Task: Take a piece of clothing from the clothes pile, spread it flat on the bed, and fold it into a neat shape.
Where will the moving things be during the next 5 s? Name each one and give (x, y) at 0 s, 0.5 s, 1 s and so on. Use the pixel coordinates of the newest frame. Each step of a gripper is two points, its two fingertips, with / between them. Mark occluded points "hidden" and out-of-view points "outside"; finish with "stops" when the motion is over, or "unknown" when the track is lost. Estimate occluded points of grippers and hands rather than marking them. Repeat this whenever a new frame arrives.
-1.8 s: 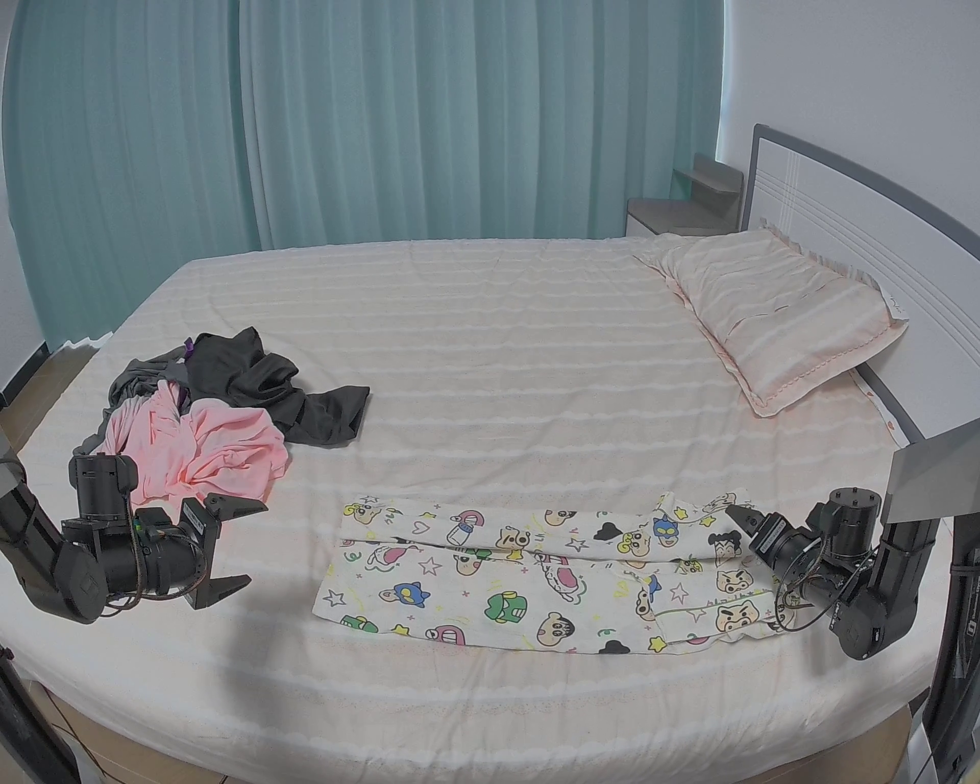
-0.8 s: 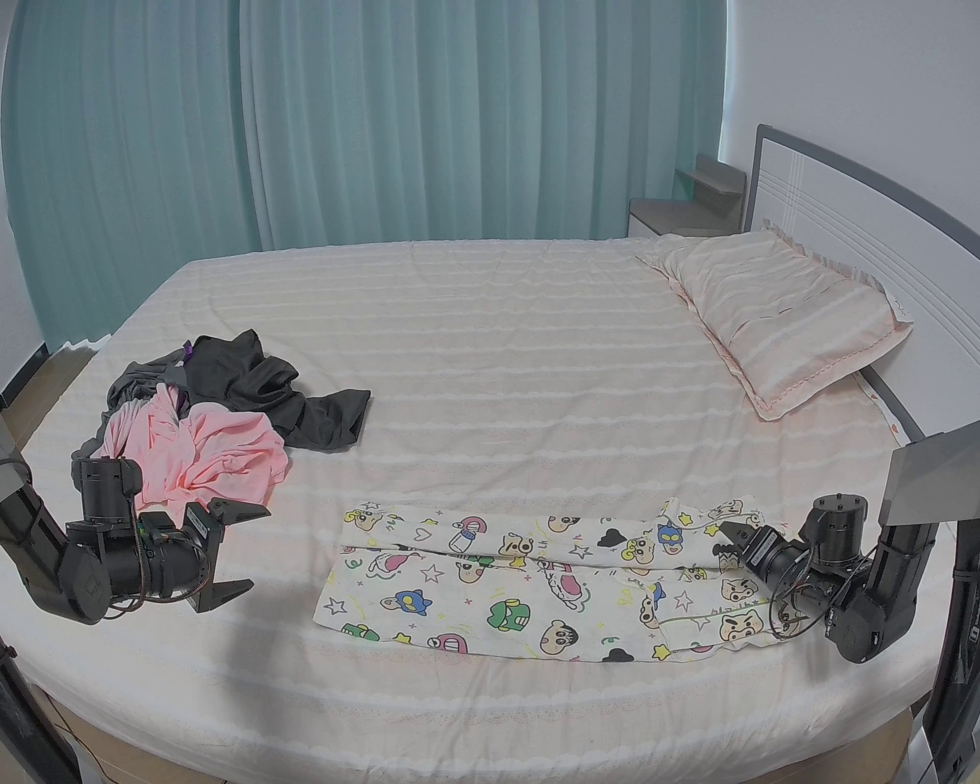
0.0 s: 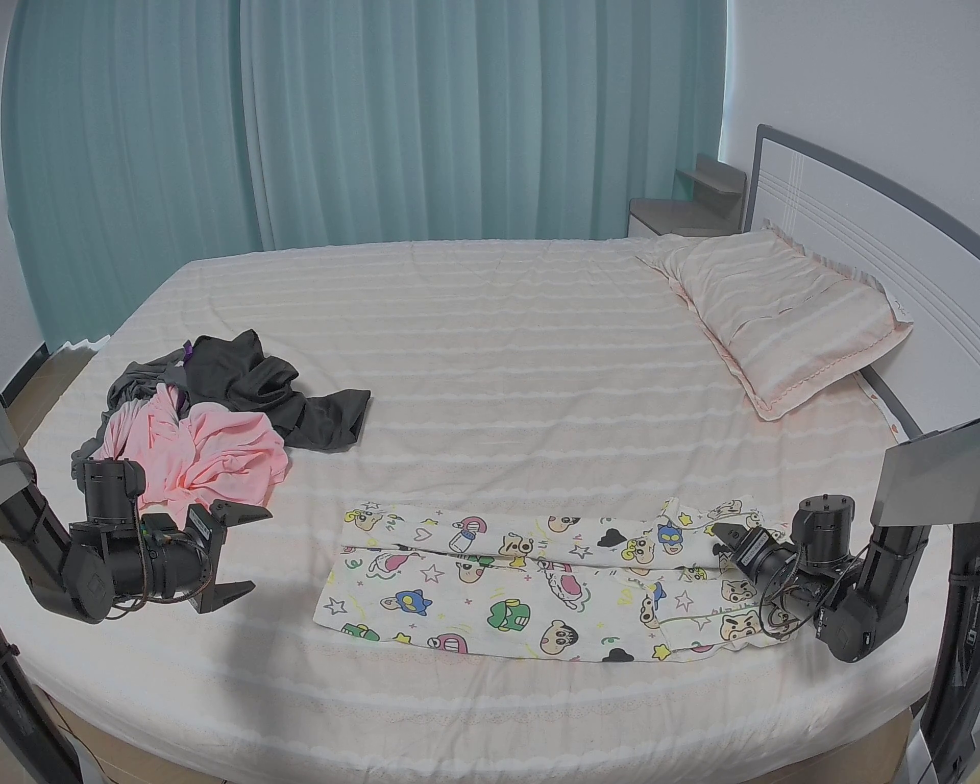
white cartoon-print garment: (560, 583) (560, 583) (560, 583) (562, 583) (564, 583) (567, 579) (572, 568) (577, 558) (589, 560) (611, 581) (617, 596)
robot's left gripper: (253, 582)/(269, 515) (253, 583)/(269, 516) (253, 583)/(269, 517) (253, 583)/(269, 517) (253, 584)/(269, 517) (255, 584)/(271, 518) (258, 589)/(274, 523) (256, 579)/(271, 513) (256, 583)/(271, 517) (274, 588)/(295, 524) (353, 565)/(390, 513)
robot's right gripper: (717, 528)/(755, 569) (720, 533)/(756, 575) (744, 545)/(749, 552) (761, 556)/(763, 558) (768, 566)/(770, 567) (757, 531)/(798, 570) (758, 519)/(800, 559) (755, 518)/(797, 558) (756, 513)/(797, 554) (759, 501)/(800, 543) (755, 500)/(797, 542)

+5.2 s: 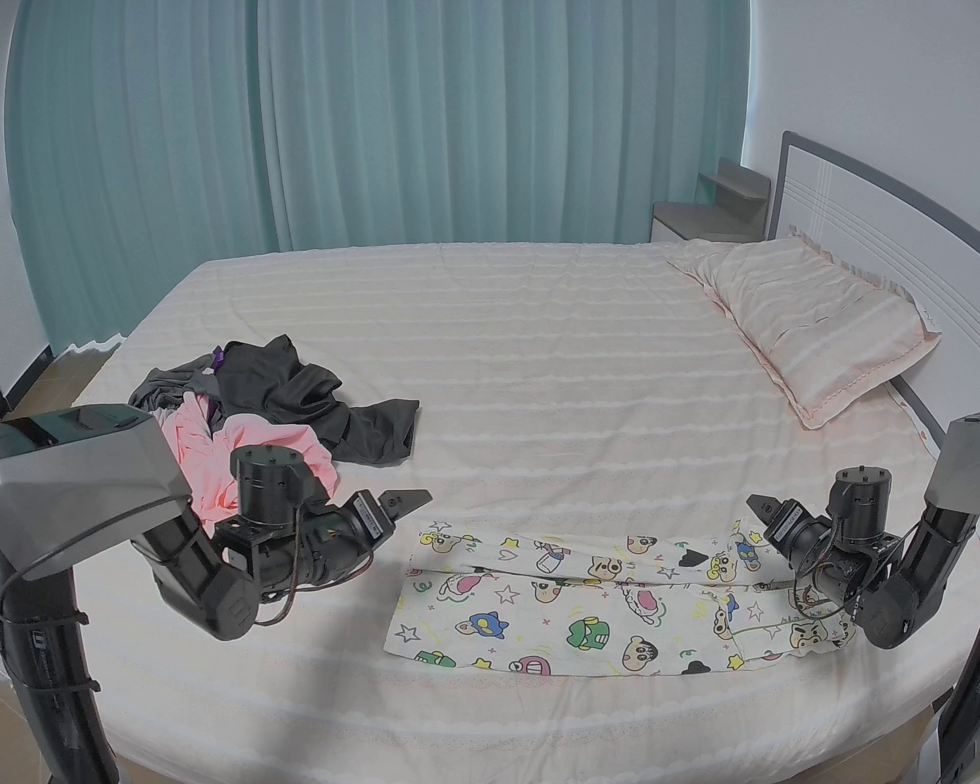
robot's left gripper: (380, 537)/(426, 496) (416, 531)/(470, 509) (435, 546)/(449, 541) (427, 564)/(429, 563) (413, 596)/(415, 596) (386, 614)/(435, 609) (381, 595)/(426, 562) (367, 593)/(407, 555) (365, 593)/(405, 554) (365, 595)/(405, 557) (368, 587)/(408, 549)
robot's right gripper: (752, 501)/(794, 542) (746, 501)/(788, 542) (746, 502)/(788, 543) (746, 504)/(788, 545) (747, 512)/(790, 552) (748, 527)/(793, 564) (766, 541)/(811, 578) (764, 543)/(805, 583) (773, 546)/(795, 569) (794, 566)/(796, 567) (782, 555)/(821, 585)

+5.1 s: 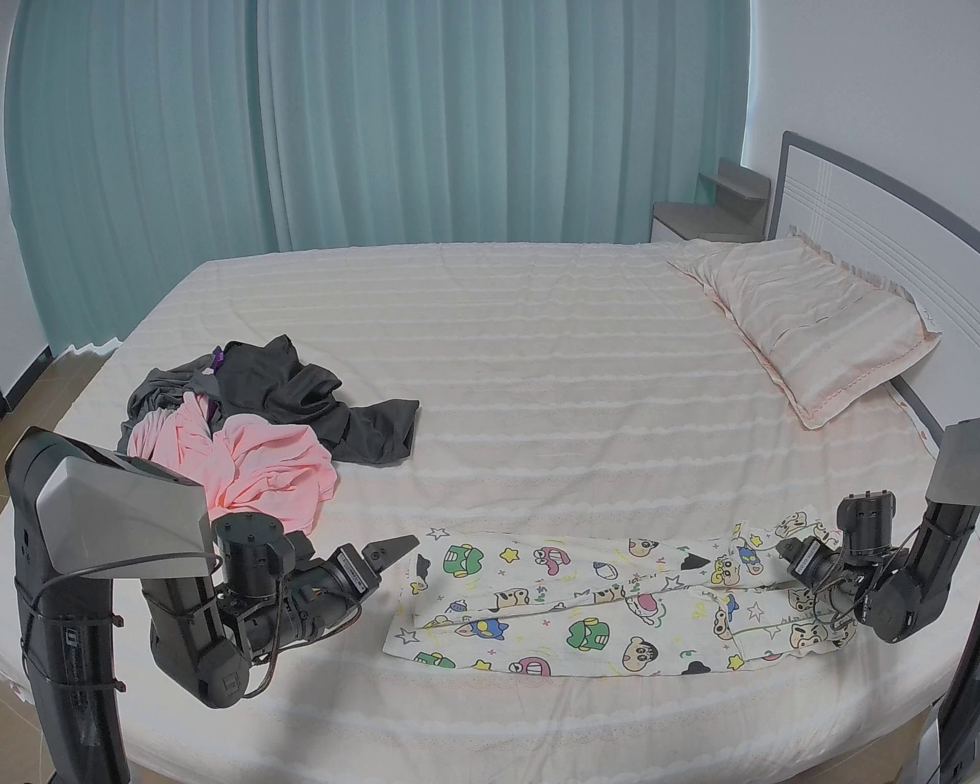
robot's left gripper: (374, 578)/(414, 540) (399, 566)/(449, 537) (404, 562)/(458, 538) (407, 561)/(460, 538) (419, 545)/(422, 544) (417, 541)/(420, 540) (380, 543)/(430, 512) (403, 573)/(458, 542) (410, 601)/(466, 579) (409, 604)/(467, 584) (434, 593)/(443, 590)
robot's right gripper: (782, 546)/(826, 582) (793, 523)/(836, 561) (788, 523)/(832, 561) (787, 522)/(831, 560) (787, 523)/(831, 561) stops

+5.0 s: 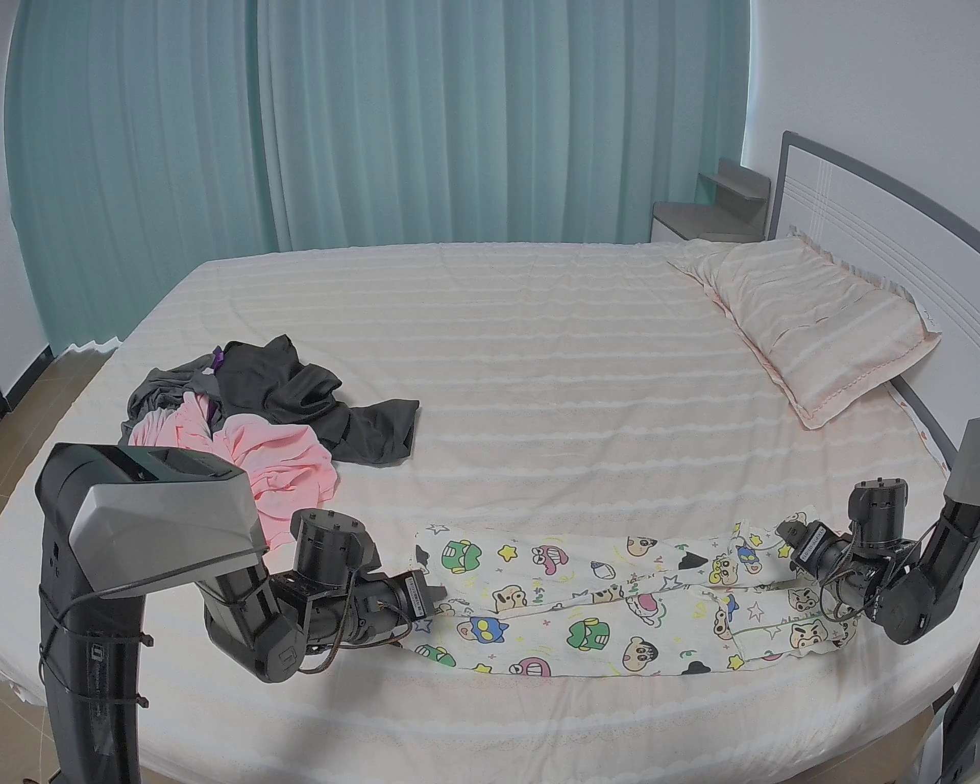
white cartoon-print garment: (616, 600) (616, 600) (616, 600) (616, 600) (616, 600) (616, 600) (616, 600) (616, 599) (612, 596) (611, 593) (600, 576)
robot's left gripper: (434, 593)/(443, 590) (430, 587)/(433, 587) (407, 597)/(467, 577) (414, 611)/(476, 573) (412, 625)/(475, 589) (424, 614)/(471, 583) (429, 581)/(431, 579) (447, 517)/(449, 516) (445, 503)/(447, 502) (442, 497)/(444, 495) (442, 444)/(445, 442)
robot's right gripper: (783, 529)/(827, 565) (782, 528)/(827, 565) (782, 528)/(827, 565) (783, 528)/(827, 565) (783, 527)/(827, 564) (782, 528)/(827, 565) (780, 529)/(825, 566) (779, 534)/(824, 570) (772, 546)/(814, 584) (779, 546)/(794, 564) (795, 522)/(797, 524)

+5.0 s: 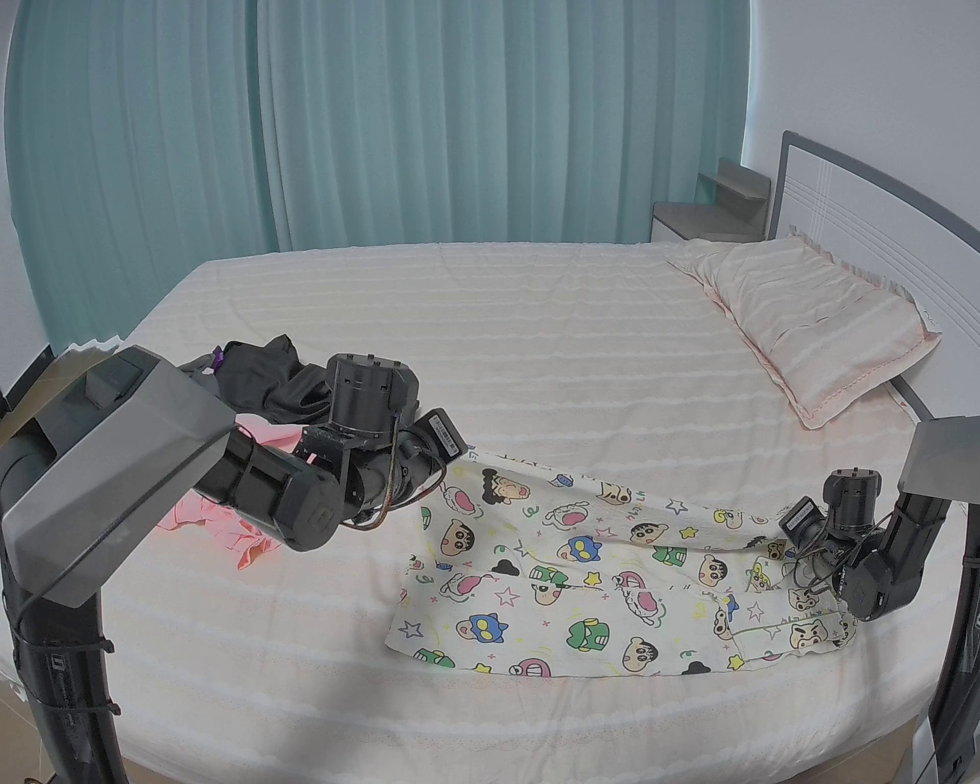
white cartoon-print garment: (600, 576) (599, 571) (610, 589) (615, 598) (616, 599) (616, 599) (616, 599) (616, 599) (616, 599) (612, 598) (585, 596)
robot's left gripper: (442, 444)/(445, 442) (435, 442)/(437, 441) (422, 507)/(424, 506) (418, 552)/(420, 551) (389, 588)/(446, 565) (370, 574)/(430, 534) (374, 577)/(440, 560) (391, 576)/(455, 567) (410, 580)/(461, 573) (430, 576)/(434, 575) (401, 565)/(405, 565)
robot's right gripper: (795, 522)/(797, 524) (798, 517)/(799, 519) (799, 544)/(801, 546) (796, 565)/(798, 567) (782, 557)/(815, 582) (809, 523)/(854, 557) (838, 499)/(881, 535) (834, 496)/(878, 531) stops

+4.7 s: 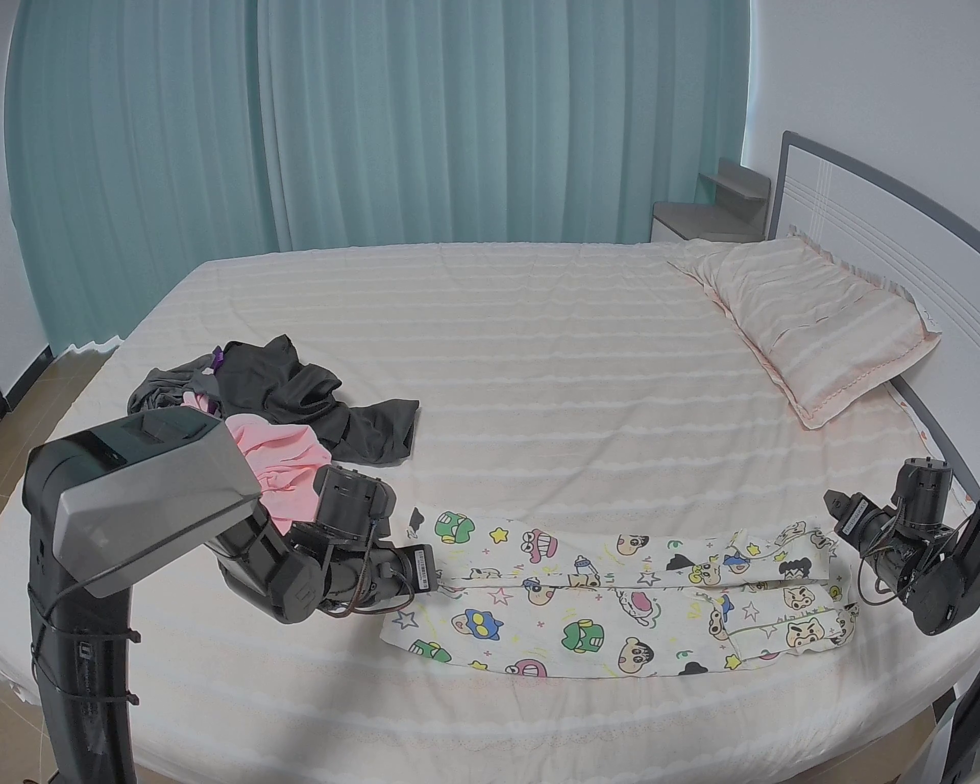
white cartoon-print garment: (609, 597) (569, 595) (522, 592) (484, 587) (522, 589) (551, 588) (580, 586) (598, 593) (600, 605) stops
robot's left gripper: (423, 570)/(426, 570) (363, 549)/(367, 548) (287, 517)/(291, 515) (245, 486)/(248, 484) (409, 476)/(414, 474) (574, 463)/(579, 461) (626, 457)/(631, 455) (623, 431)/(648, 413) (579, 467)/(645, 409) (433, 521)/(489, 456) (322, 528)/(343, 447)
robot's right gripper: (830, 496)/(874, 531) (830, 497)/(874, 531) (831, 496)/(874, 531) (832, 492)/(875, 527) (833, 490)/(876, 526) (831, 492)/(874, 527) (828, 494)/(872, 529) (824, 497)/(868, 531) (818, 498)/(861, 533) (763, 500)/(805, 540) (726, 507)/(770, 548)

